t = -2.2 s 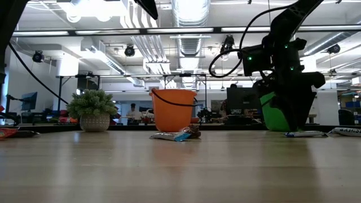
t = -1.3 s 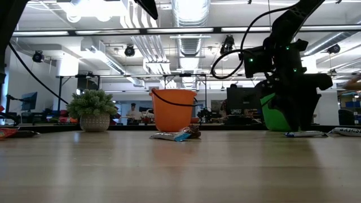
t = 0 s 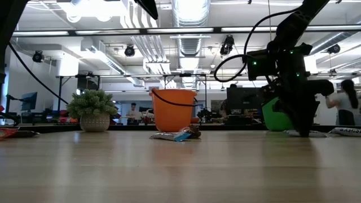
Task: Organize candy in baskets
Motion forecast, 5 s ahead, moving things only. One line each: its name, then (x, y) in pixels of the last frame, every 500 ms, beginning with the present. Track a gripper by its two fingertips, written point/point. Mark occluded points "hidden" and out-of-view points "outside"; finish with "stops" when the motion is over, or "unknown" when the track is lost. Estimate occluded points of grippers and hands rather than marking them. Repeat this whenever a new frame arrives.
white and blue candy bar: (306, 134) (285, 118) (265, 102) (234, 83) (197, 62) (180, 49) (177, 42) stops
robot's left gripper: (156, 19)/(156, 17) (156, 19)/(156, 17) (153, 21)/(153, 20) (151, 23)/(151, 22) (149, 29)/(149, 29) (161, 23)/(161, 18) (170, 38)/(171, 34) (173, 37)/(174, 32) (175, 39)/(176, 34) (175, 41)/(176, 38) (175, 40)/(175, 40)
robot's right gripper: (312, 145)/(310, 145) (297, 129)/(296, 130) (287, 119)/(286, 120) (219, 68)/(219, 68) (192, 61)/(192, 62) (175, 45)/(175, 46) (177, 43)/(177, 43) (179, 44)/(179, 45) (176, 41)/(176, 42) stops

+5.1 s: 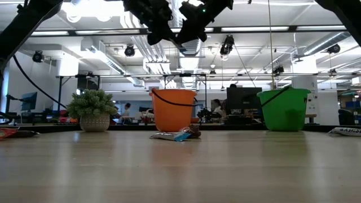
white and blue candy bar: (177, 43) (172, 47) (165, 54) (166, 59) hidden hidden hidden hidden hidden hidden hidden
robot's left gripper: (175, 40)/(175, 40) (171, 45)/(171, 45) (161, 53)/(161, 53) (165, 56)/(165, 56) (168, 59)/(169, 57) (167, 55)/(169, 51) (167, 36)/(167, 31) (164, 21)/(163, 15) (155, 14)/(154, 8) outside outside
robot's right gripper: (176, 42)/(177, 43) (182, 48)/(186, 51) (196, 56)/(201, 60) (196, 56)/(201, 60) (196, 56)/(201, 60) (209, 60)/(213, 63) (236, 55)/(238, 59) (263, 53)/(266, 58) (289, 69)/(292, 71) (253, 59)/(257, 66) (226, 65)/(232, 73)

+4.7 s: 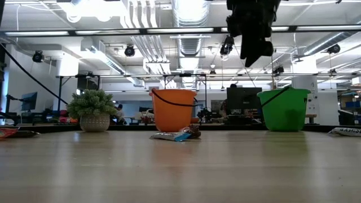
brown candy bar: (190, 132) (190, 132) (190, 132) (190, 132) (190, 132) (190, 132) (191, 132) (191, 117) (193, 92) (196, 67) (207, 44)
robot's left gripper: outside outside outside outside outside outside outside outside outside outside (169, 1)/outside
robot's right gripper: (243, 58)/(247, 66) (212, 71)/(219, 79) (198, 100)/(207, 108) (190, 115)/(201, 121) (184, 118)/(195, 124) (186, 120)/(198, 125) (186, 130)/(198, 134) (190, 134)/(192, 135) (192, 115)/(192, 115) (194, 63)/(194, 63) (202, 31)/(202, 31)

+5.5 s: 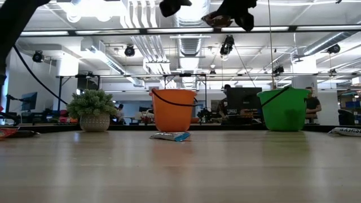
brown candy bar: (217, 20) (220, 14) (222, 8) (221, 9) (220, 9) hidden hidden hidden hidden hidden hidden
robot's left gripper: (191, 4)/outside (207, 4)/outside (210, 14)/(210, 4) (213, 12)/(212, 2) (212, 8)/(212, 7) (213, 5)/(213, 5) outside outside outside outside outside
robot's right gripper: (213, 21)/(213, 21) (218, 12)/(218, 12) (218, 9)/(218, 9) (215, 9)/(216, 9) (215, 9)/(215, 9) outside outside outside outside outside outside

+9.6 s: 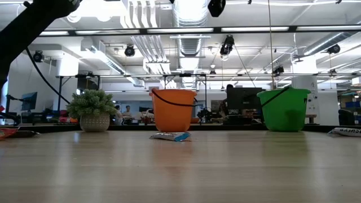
robot's left gripper: outside outside outside outside outside outside outside outside (181, 22)/(179, 13) (171, 37)/(172, 24) (171, 45)/(169, 36)
robot's right gripper: outside outside outside outside outside outside outside outside outside outside/(330, 6) (321, 2)/(320, 9)

